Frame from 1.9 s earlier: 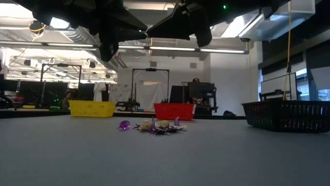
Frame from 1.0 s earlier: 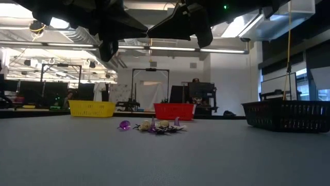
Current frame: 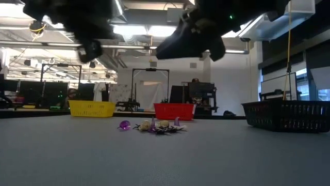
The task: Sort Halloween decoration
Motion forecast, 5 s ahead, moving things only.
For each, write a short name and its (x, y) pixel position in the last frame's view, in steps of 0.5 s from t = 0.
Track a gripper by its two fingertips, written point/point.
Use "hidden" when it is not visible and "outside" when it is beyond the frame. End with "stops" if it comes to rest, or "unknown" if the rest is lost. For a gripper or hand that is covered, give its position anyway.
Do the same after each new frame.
robot's left gripper: (112, 34)/(112, 34) outside outside outside (41, 37)/(49, 27) (103, 50)/(105, 43) (106, 71)/(109, 66) (110, 75)/(113, 69) stops
robot's right gripper: (157, 57)/(157, 51) (167, 71)/(163, 66) (170, 76)/(165, 70) (178, 82)/(172, 79) (198, 99)/(189, 96) (189, 97)/(183, 94) (179, 107)/(176, 102) (180, 114)/(176, 109) (176, 121)/(173, 115) (175, 121)/(173, 116) (175, 120)/(174, 119)

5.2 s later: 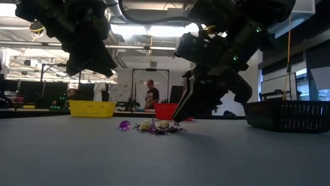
purple witch hat: (177, 123) (177, 123) (177, 120) (188, 107) (214, 88) (250, 84) hidden hidden hidden hidden hidden
robot's left gripper: (112, 73)/(114, 67) (112, 73)/(114, 67) (112, 73)/(114, 67) (112, 73)/(114, 67) (115, 72)/(117, 66) (122, 63)/(124, 57) (122, 63)/(124, 57) (118, 67)/(117, 62) (120, 92)/(117, 89) (123, 118)/(119, 120) (126, 121)/(122, 123)
robot's right gripper: (175, 120)/(174, 119) (175, 119)/(175, 119) (175, 119)/(175, 119) (179, 95)/(179, 95) (207, 77)/(207, 77) (247, 77)/(247, 77) (271, 85)/(271, 85) (273, 86)/(270, 85) (273, 86)/(268, 85) (273, 86)/(268, 85) (268, 85)/(263, 84)

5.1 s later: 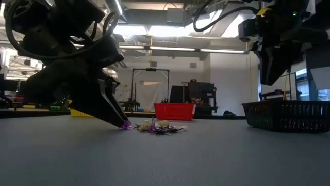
purple witch hat: (126, 125) (128, 125) (130, 125) (130, 125) (133, 125) (133, 125) (137, 120) (148, 104) (164, 78) (179, 54) (197, 24)
robot's left gripper: (126, 121)/(122, 123) (126, 122)/(124, 123) (126, 125)/(124, 125) (127, 125)/(126, 125) (126, 125)/(126, 125) (126, 125)/(126, 125) (129, 121)/(129, 121) (144, 103)/(144, 103) (157, 80)/(157, 80) (171, 58)/(171, 58) (194, 21)/(194, 21)
robot's right gripper: (268, 85)/(263, 84) (269, 85)/(264, 85) (269, 85)/(264, 85) (267, 84)/(262, 84) (256, 80)/(252, 81) (250, 78)/(247, 79) (250, 78)/(247, 79) (250, 78)/(247, 79) (250, 78)/(247, 79) (250, 78)/(247, 79) (259, 81)/(255, 81)

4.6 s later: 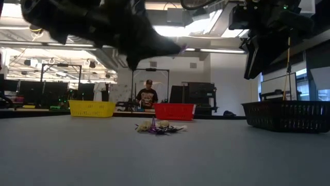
purple witch hat: (183, 49) (201, 18) (206, 16) (257, 42) (277, 68) (285, 88) hidden hidden hidden hidden hidden
robot's left gripper: (178, 49)/(178, 49) (195, 20)/(195, 20) (198, 19)/(198, 19) (253, 42)/(253, 42) (288, 75)/(288, 75) (278, 86)/(278, 86) (276, 86)/(279, 86) (270, 72)/(277, 70) (232, 32)/(236, 29) (191, 39)/(194, 35) (161, 58)/(162, 55)
robot's right gripper: (250, 78)/(246, 79) (260, 78)/(256, 79) (254, 50)/(251, 52) (254, 42)/(251, 44) (253, 42)/(251, 44) (253, 42)/(251, 44) (253, 42)/(251, 44) (253, 42)/(251, 44) (254, 42)/(252, 44) (249, 44)/(246, 46) (227, 62)/(225, 64)

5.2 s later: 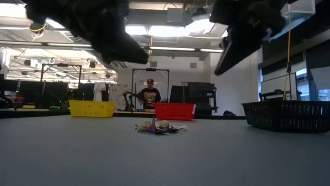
small white ghost: (180, 128) (180, 128) (180, 128) (180, 128) (180, 128) (180, 128) (181, 123) (174, 100) (153, 72) (146, 59) (142, 51)
robot's left gripper: (147, 60)/(147, 57) (137, 60)/(137, 56) (139, 57)/(139, 52) stops
robot's right gripper: (217, 74)/(215, 75) (191, 99)/(189, 99) (183, 123)/(181, 121) (185, 130)/(182, 128) (185, 134)/(183, 132) (185, 134)/(184, 133) (187, 125)/(186, 124) (180, 104)/(179, 103) (153, 70)/(153, 70) (148, 61)/(148, 61) (144, 51)/(144, 52)

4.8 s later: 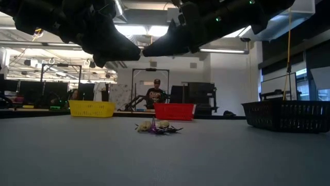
robot's left gripper: (139, 56)/(139, 52) (140, 52)/(141, 47) (141, 50)/(141, 48) (141, 49)/(141, 49) (141, 49)/(141, 49) (139, 48)/(139, 48) (69, 43)/(69, 42) outside outside outside outside
robot's right gripper: (144, 53)/(145, 54) (144, 51)/(144, 51) (144, 51)/(144, 52) (144, 51)/(144, 52) (143, 51)/(144, 52) (146, 59)/(148, 60) (162, 84)/(160, 83) (163, 84)/(161, 83) (163, 84)/(162, 85) (170, 90)/(167, 91) (181, 95)/(174, 97)

